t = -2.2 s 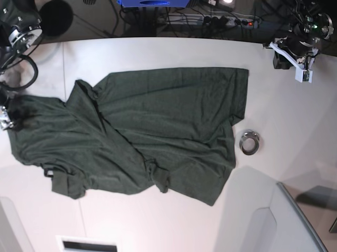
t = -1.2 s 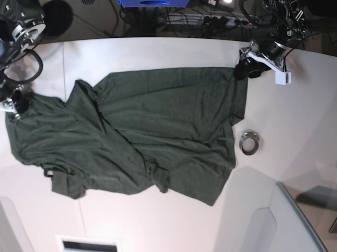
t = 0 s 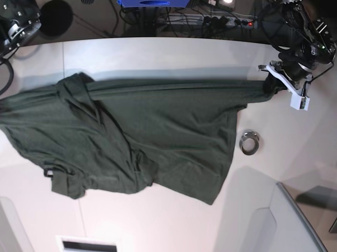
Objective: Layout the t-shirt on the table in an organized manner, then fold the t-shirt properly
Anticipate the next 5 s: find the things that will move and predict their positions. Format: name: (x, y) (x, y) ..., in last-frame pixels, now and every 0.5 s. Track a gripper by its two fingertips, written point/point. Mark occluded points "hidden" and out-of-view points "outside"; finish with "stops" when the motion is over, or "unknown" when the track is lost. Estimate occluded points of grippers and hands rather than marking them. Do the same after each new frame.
dark green t-shirt: (134, 131) (133, 124) (132, 119) (134, 116) (138, 114) (138, 114) (138, 114) (138, 114) (140, 116) (142, 119) (143, 120)
robot's left gripper: (267, 90)/(266, 90) (263, 71)/(262, 71) (252, 60)/(252, 59) (263, 55)/(261, 54) (274, 65)/(261, 60) (294, 72)/(280, 68) (292, 74)/(279, 70) (293, 74)/(279, 70) (292, 74)/(278, 70) (292, 73)/(279, 69) (286, 65)/(273, 62)
robot's right gripper: outside (10, 100)/(10, 100) (6, 93)/(6, 92) (3, 98)/outside (19, 123)/(6, 112) (87, 115)/(67, 118) (98, 86)/(78, 90) (89, 82)/(88, 82) (82, 111)/(81, 111) (81, 149)/(79, 149) (24, 113)/(7, 97)

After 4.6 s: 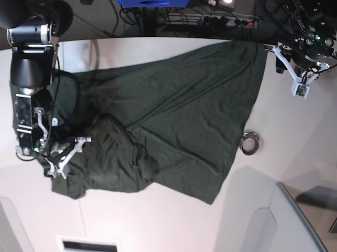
robot's left gripper: (292, 73)/(278, 69) (285, 62)/(272, 58) (290, 53)/(278, 51) (291, 53)/(279, 51) (291, 52)/(279, 51) (291, 52)/(279, 51) (292, 45)/(277, 46) (291, 44)/(273, 48) (268, 57)/(250, 60) (267, 52)/(250, 55) (254, 57)/(241, 59)
robot's right gripper: (85, 142)/(73, 142) (23, 98)/(10, 80) (25, 85)/(15, 68) (24, 79)/(20, 72) (30, 85)/(23, 74) (40, 83)/(33, 73) (42, 75)/(42, 75) stops

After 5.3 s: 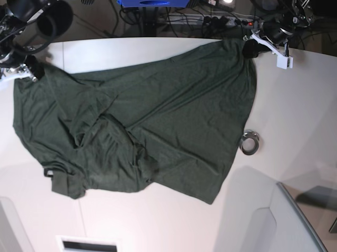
dark green t-shirt: (142, 119) (137, 115) (132, 111) (128, 106) (126, 102) (126, 110) (126, 114) (127, 117) stops
robot's left gripper: (247, 53)/(246, 53) (257, 60)/(256, 60) (256, 51)/(255, 51) (250, 49)/(249, 48) (241, 42)/(241, 42) (247, 63)/(246, 63) (229, 85)/(228, 85) (232, 87)/(231, 86) (268, 109)/(253, 106) (273, 66)/(257, 64) (248, 50)/(233, 49)
robot's right gripper: (42, 75)/(42, 74) (32, 74)/(31, 73) (13, 75)/(12, 75) outside (2, 64)/(2, 64) (13, 87)/(12, 87) (24, 96)/(24, 96) (22, 113)/(10, 99) (5, 127)/outside (11, 89)/(4, 73) (14, 100)/(9, 86)

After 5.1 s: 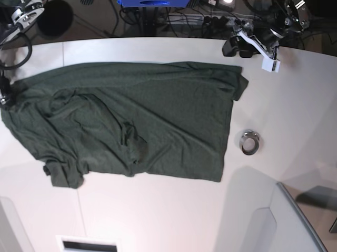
robot's left gripper: (240, 53)/(225, 51) (232, 57)/(218, 57) (249, 61)/(234, 60) (267, 66)/(267, 66) (258, 69)/(245, 70) (253, 85)/(241, 87) (242, 85)/(237, 86) (244, 89)/(244, 89) (228, 98)/(228, 98) (222, 117)/(222, 117) (212, 121)/(212, 121)
robot's right gripper: (14, 103)/(10, 88) (19, 97)/(19, 96) (21, 93)/(13, 82) (52, 95)/(49, 95) stops

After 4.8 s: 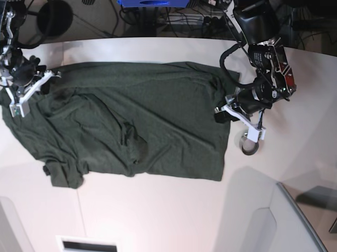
dark green t-shirt: (125, 118) (125, 118) (125, 118) (125, 118) (125, 118) (125, 118) (125, 118) (125, 118) (125, 117) (127, 127) (125, 111)
robot's left gripper: (217, 119)/(217, 119) (218, 120)/(208, 122) (262, 125)/(233, 127) (274, 76)/(246, 77) (261, 69)/(248, 70) (247, 67)/(227, 71) (240, 72)/(229, 76) (235, 79)/(225, 83) (232, 79)/(231, 79) (249, 99)/(248, 99) (245, 65)/(244, 65)
robot's right gripper: (51, 95)/(49, 95) (46, 96)/(45, 96) (17, 94)/(8, 83) (16, 100)/(12, 88) (18, 102)/(17, 96) (21, 97)/(20, 96) (20, 96)/(20, 95) (20, 95)/(20, 94) (21, 95)/(20, 95) (4, 109)/(3, 108) (1, 97)/(1, 95)

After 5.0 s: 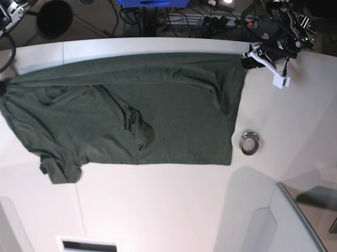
dark green t-shirt: (125, 111) (125, 103) (125, 102) (126, 99) stops
robot's left gripper: (245, 65)/(244, 65) (252, 63)/(251, 63) (251, 60)/(250, 60) (256, 55)/(245, 55) (269, 64)/(250, 64) (293, 61)/(276, 64) (293, 60)/(276, 64) (293, 60)/(276, 63) (293, 60)/(275, 63) (292, 60)/(275, 63) (289, 58)/(272, 61)
robot's right gripper: (1, 97)/(1, 95) (8, 77)/(7, 76) (6, 80)/(5, 75) (6, 83)/(3, 73) outside (18, 85)/(13, 74) (25, 79)/(21, 68) (26, 77)/(23, 66) (24, 76)/(24, 75) (21, 89)/(21, 88) (32, 113)/(27, 102)

